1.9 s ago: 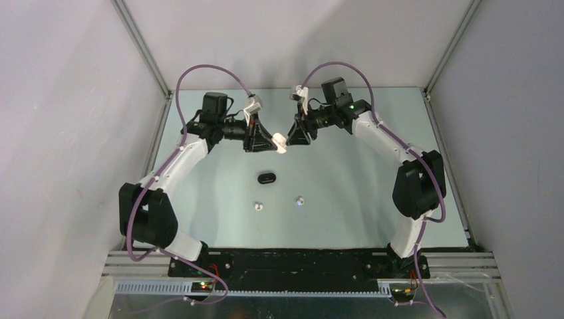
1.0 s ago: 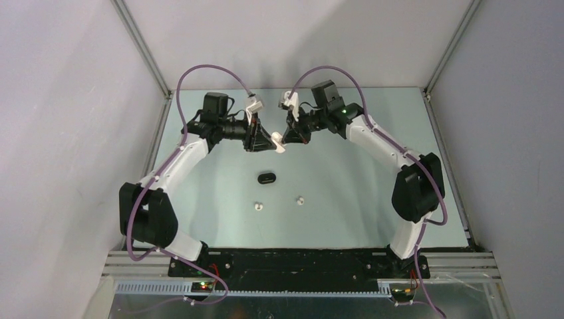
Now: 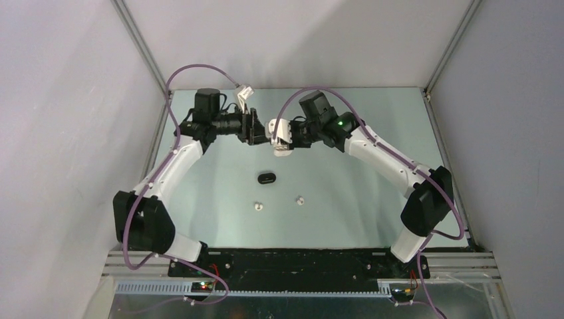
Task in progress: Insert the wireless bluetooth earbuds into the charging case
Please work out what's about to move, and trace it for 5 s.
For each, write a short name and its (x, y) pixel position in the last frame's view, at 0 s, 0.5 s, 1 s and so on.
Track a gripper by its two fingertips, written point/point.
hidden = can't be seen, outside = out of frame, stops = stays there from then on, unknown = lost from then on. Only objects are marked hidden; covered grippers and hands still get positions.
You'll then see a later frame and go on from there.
white charging case: (282, 148) (280, 149) (278, 148) (277, 148) (277, 148) (277, 147) (276, 146) (276, 142) (273, 147) (270, 151) (269, 146)
robot's left gripper: (268, 133)/(275, 138) (274, 133)/(280, 135) (275, 140)/(280, 140) (277, 141)/(281, 142) (280, 141)/(280, 141) (279, 141)/(279, 141) (278, 139)/(278, 139) (272, 137)/(272, 137) (269, 142)/(269, 142) (267, 144)/(267, 144) (266, 137)/(266, 137)
robot's right gripper: (286, 141)/(286, 141) (284, 140)/(284, 140) (283, 140)/(283, 140) (282, 140)/(282, 140) (283, 139)/(283, 139) (283, 139)/(283, 139) (282, 138)/(282, 138) (279, 133)/(280, 127) (288, 119)/(292, 110) (279, 132)/(281, 126) (275, 141)/(276, 135)

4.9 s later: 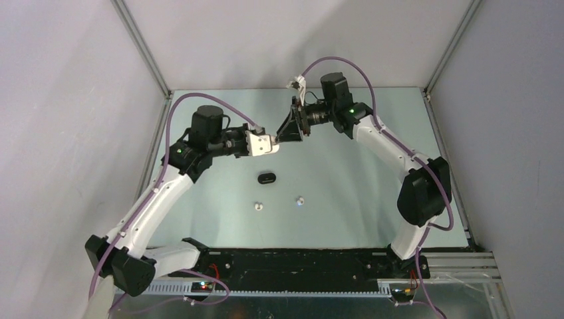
robot's left gripper: (266, 138)/(266, 138) (266, 137)/(266, 137) (266, 137)/(267, 138) (261, 120)/(268, 129) (272, 135)/(275, 138) (270, 141)/(273, 143) stops
robot's right gripper: (275, 140)/(276, 134) (274, 140)/(274, 139) (274, 139)/(274, 139) (281, 141)/(281, 140) (276, 134)/(276, 134) (276, 132)/(276, 132) (275, 133)/(275, 133) (274, 133)/(274, 133) (273, 132)/(273, 132) (274, 131)/(274, 131) (283, 138)/(283, 125)

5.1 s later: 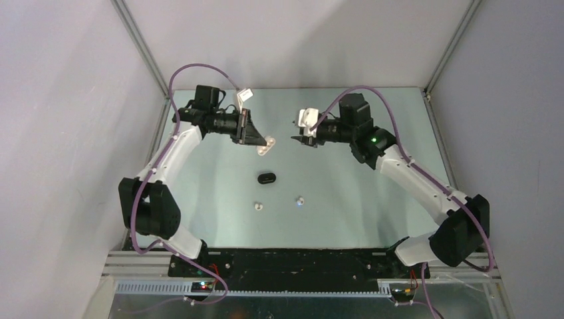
white charging case: (265, 146) (253, 153) (232, 152) (227, 161) (227, 163) (228, 164) (228, 164) (239, 166) (259, 165) (271, 165) (273, 167)
white earbud: (258, 206) (258, 206) (258, 206) hidden hidden hidden hidden (281, 159) (286, 165) hidden hidden
robot's left gripper: (265, 142)/(266, 143) (256, 153)/(257, 153) (232, 149)/(233, 149) (226, 158)/(227, 158) (226, 159)/(227, 159) (226, 161)/(227, 161) (227, 161)/(228, 161) (231, 163)/(232, 163) (265, 161)/(266, 162) (271, 162)/(272, 163) (274, 165)/(275, 166)
robot's right gripper: (291, 137)/(292, 124) (297, 175)/(297, 173) (270, 199)/(269, 196) (256, 209)/(256, 207) (258, 212)/(258, 209) (258, 211)/(257, 206) (257, 203)/(257, 202) (272, 182)/(272, 182) (290, 159)/(290, 159) (287, 175)/(287, 175) (280, 169)/(280, 169)

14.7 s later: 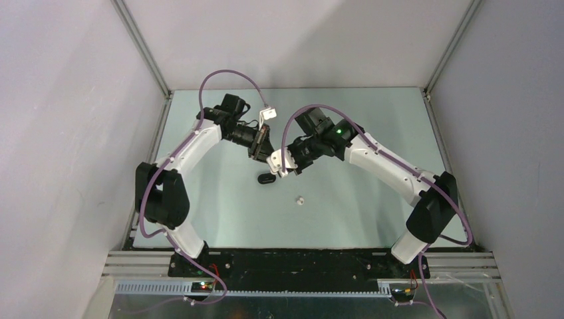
white charging case: (278, 166) (278, 166) (278, 166) (271, 166) (263, 168) (257, 169) stops
white earbud: hidden hidden (274, 170) (266, 170) (258, 172) (253, 174) stops
robot's left gripper: (280, 163)/(280, 163) (280, 163)/(280, 163) (280, 163)/(280, 163) (274, 162)/(274, 163) (259, 162)/(259, 163) (256, 166)/(257, 167) (256, 166)/(256, 167) stops
robot's right gripper: (284, 165)/(283, 165) (284, 166)/(283, 164) (285, 168)/(283, 163) (303, 163)/(303, 155) (309, 202)/(308, 199) (305, 209)/(302, 206) (296, 194)/(296, 190) (304, 199)/(307, 198) (304, 204)/(307, 203) (301, 201)/(304, 200) (295, 204)/(297, 203)

